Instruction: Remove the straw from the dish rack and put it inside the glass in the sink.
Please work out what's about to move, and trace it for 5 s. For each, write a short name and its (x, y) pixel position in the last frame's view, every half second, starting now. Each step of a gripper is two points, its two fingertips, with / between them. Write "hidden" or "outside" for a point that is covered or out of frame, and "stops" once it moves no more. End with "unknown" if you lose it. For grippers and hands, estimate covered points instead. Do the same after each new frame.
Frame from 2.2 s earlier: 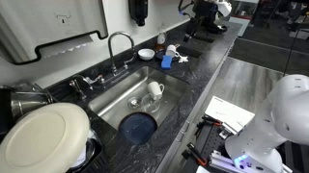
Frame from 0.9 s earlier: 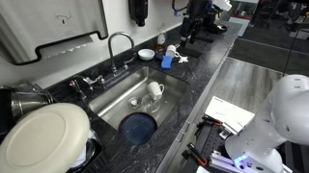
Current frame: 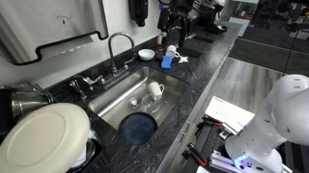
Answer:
gripper: (180, 46)/(165, 44) (178, 53)/(159, 50) (166, 68)/(139, 62) (141, 89)/(110, 80) (126, 107)/(89, 95) (119, 127)/(79, 117) (104, 141)/(63, 132) (91, 159)/(41, 155) (90, 171)/outside outside outside

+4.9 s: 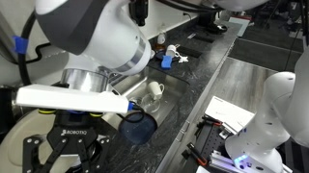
clear straw: hidden hidden (60, 157) (48, 120) (45, 95) (66, 85) (94, 81) (114, 83) (128, 90) (138, 92) (147, 92)
large beige plate: (41, 141) (38, 141) (35, 141) (21, 142) (17, 143) (28, 142) (39, 140) (42, 140) stops
gripper: outside outside outside (51, 126)/(40, 125) (39, 101)/(27, 98) (67, 91)/(58, 88) (101, 75)/(95, 73) (117, 79)/(112, 78) (132, 92)/(128, 92) (140, 95)/(137, 94) (148, 91)/(145, 90)

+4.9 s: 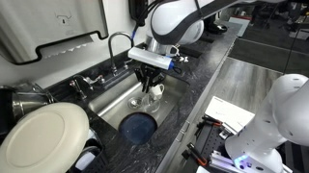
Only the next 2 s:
gripper: (146, 92)/(144, 91) (149, 91)/(147, 90) (151, 97)/(147, 95) (156, 98)/(143, 93) (152, 94)/(134, 88)

